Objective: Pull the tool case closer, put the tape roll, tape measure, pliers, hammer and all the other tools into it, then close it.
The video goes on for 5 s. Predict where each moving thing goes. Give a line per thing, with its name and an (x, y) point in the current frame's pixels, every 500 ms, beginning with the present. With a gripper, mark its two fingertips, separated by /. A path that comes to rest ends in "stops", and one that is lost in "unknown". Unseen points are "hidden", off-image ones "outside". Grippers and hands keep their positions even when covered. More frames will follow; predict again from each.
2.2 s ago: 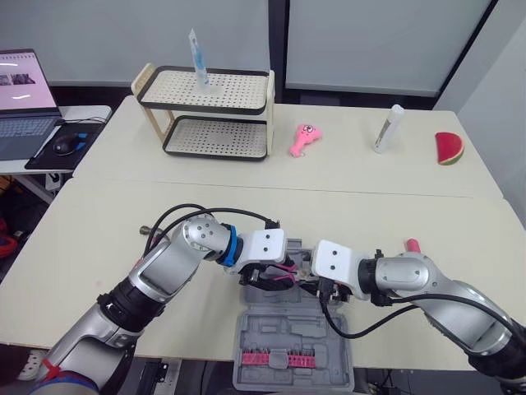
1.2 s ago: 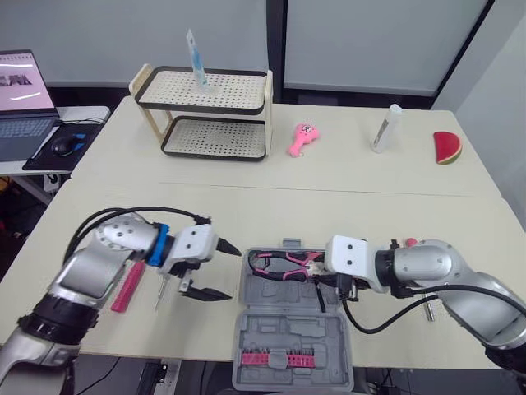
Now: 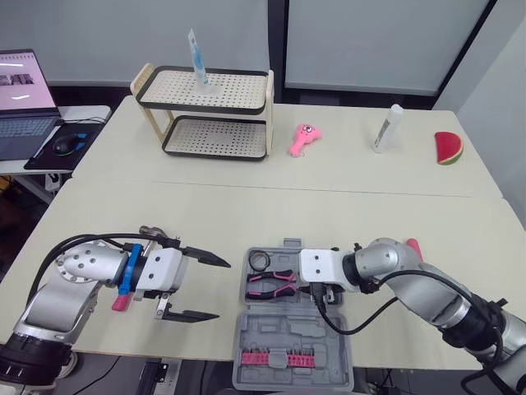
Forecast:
left gripper: (232, 267)/(219, 316) (234, 265)/(223, 314) (233, 265)/(223, 314) (231, 265)/(223, 314) (220, 254)/(218, 301) (158, 272)/(172, 304) (85, 298)/(116, 312) (91, 305)/(122, 322) (117, 307)/(144, 332) (208, 307)/(210, 319) (229, 311)/(230, 314)
right gripper: (300, 281)/(298, 290) (296, 286)/(295, 297) (285, 280)/(289, 297) (277, 275)/(285, 297) (274, 270)/(284, 296) (348, 279)/(352, 298) (442, 293)/(437, 301) (452, 292)/(440, 312) (441, 286)/(423, 323) (381, 302)/(378, 313) (356, 306)/(356, 309)

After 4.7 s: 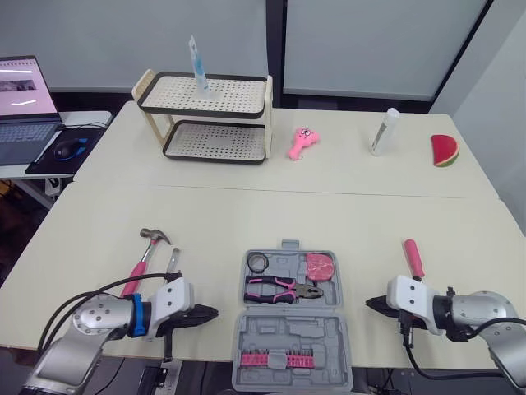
pink and black pliers: (281, 290) (281, 290) (285, 290) (287, 282) (288, 274) (288, 265) stops
grey tool case: (291, 317) (291, 317) (294, 317) (294, 311) (294, 303) (295, 292) stops
left gripper: (218, 311)/(219, 314) (237, 311)/(238, 314) (248, 304)/(248, 307) (251, 296)/(251, 298) (254, 287)/(254, 290) (256, 279)/(256, 282) (257, 275)/(257, 278) (258, 274)/(258, 276) (244, 273)/(244, 276) (172, 253)/(173, 256) (82, 289)/(106, 299)
right gripper: (366, 301)/(366, 304) (350, 309)/(350, 313) (341, 309)/(341, 313) (339, 304)/(339, 307) (337, 297)/(337, 300) (335, 284)/(335, 287) (335, 282)/(335, 285) (336, 281)/(336, 284) (350, 281)/(350, 284) (400, 275)/(400, 278) (462, 293)/(455, 309)

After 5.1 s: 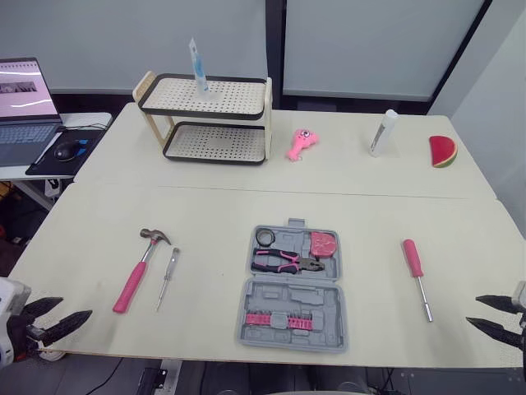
clear tester screwdriver: (167, 276) (167, 276) (167, 276) (167, 276) (167, 276) (169, 277) (185, 278) (210, 278) stops
left gripper: (63, 299)/(93, 311) (67, 300)/(98, 312) (76, 299)/(109, 311) (110, 284)/(145, 291) (151, 266)/(187, 266) (163, 267)/(193, 266) (185, 266)/(192, 266) (211, 266)/(219, 266) (209, 263)/(221, 266) (185, 255)/(210, 271) (186, 267)/(216, 262)
right gripper: (475, 298)/(466, 318) (462, 278)/(450, 309) (418, 255)/(411, 299) (353, 242)/(360, 294) (335, 246)/(342, 298) (326, 242)/(333, 294) (327, 241)/(332, 292) (333, 244)/(338, 295) (336, 246)/(340, 297) (337, 242)/(340, 292) (331, 246)/(326, 293)

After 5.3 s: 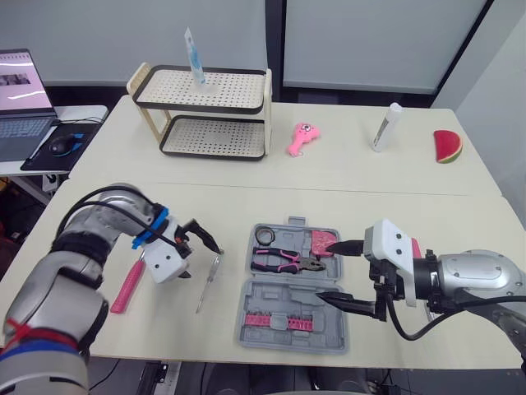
clear tester screwdriver: (213, 278) (213, 278) (214, 277) (207, 275) (193, 269) (190, 255) (191, 257) (182, 264) (188, 265) (199, 266) (210, 265)
left gripper: (191, 276)/(222, 253) (199, 273)/(223, 267) (208, 271)/(221, 272) (205, 271)/(211, 272) (191, 268)/(198, 268) (189, 261)/(196, 259) (192, 263)/(198, 259) (181, 267)/(188, 264) (187, 267)/(192, 266) (199, 265)/(201, 268) (211, 263)/(212, 268)
right gripper: (325, 249)/(316, 294) (321, 257)/(310, 304) (320, 263)/(309, 312) (317, 265)/(308, 314) (313, 261)/(303, 309) (310, 255)/(299, 302) (309, 252)/(299, 297) (307, 255)/(298, 300) (305, 255)/(295, 300) (302, 255)/(293, 299) (300, 254)/(291, 299)

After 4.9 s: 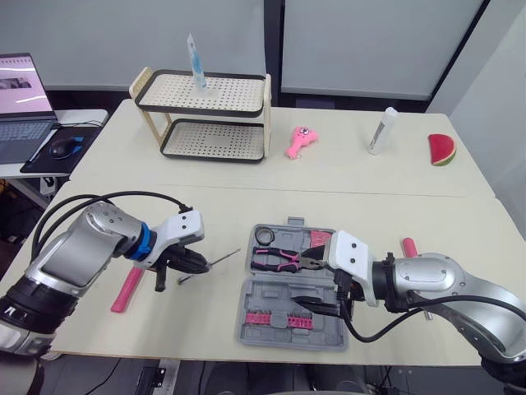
clear tester screwdriver: (207, 267) (213, 262) (212, 263) (214, 265) (216, 265) (216, 265) (213, 263) (228, 269) (253, 277) (275, 283) (288, 287)
left gripper: (208, 264)/(209, 270) (216, 260)/(217, 264) (207, 258)/(215, 264) (198, 254)/(217, 266) (200, 246)/(220, 265) (210, 252)/(224, 265) (214, 257)/(220, 264) (230, 265)/(232, 272) (255, 273)/(255, 281) (278, 280)/(277, 287) (292, 285)/(291, 290)
right gripper: (300, 254)/(291, 299) (299, 252)/(290, 296) (297, 249)/(288, 292) (299, 246)/(288, 289) (301, 239)/(288, 281) (300, 239)/(288, 280) (301, 239)/(288, 280) (321, 254)/(312, 299) (340, 268)/(332, 314) (348, 272)/(340, 317) (353, 275)/(345, 319)

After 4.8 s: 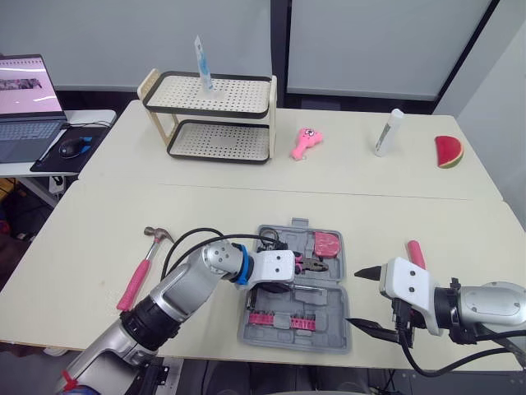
left gripper: (292, 284)/(291, 290) (293, 286)/(292, 291) (293, 281)/(293, 297) (279, 275)/(279, 291) (285, 285)/(285, 288) (289, 286)/(289, 289) (274, 275)/(274, 278) (212, 223)/(212, 226) (82, 259)/(95, 262) (66, 299)/(103, 303) (62, 307)/(99, 309)
right gripper: (353, 275)/(345, 319) (353, 276)/(345, 319) (351, 276)/(343, 321) (349, 274)/(339, 318) (348, 273)/(338, 316) (347, 274)/(336, 316) (353, 267)/(340, 309) (381, 243)/(360, 278) (455, 266)/(426, 292) (477, 302)/(447, 325) (453, 272)/(427, 301)

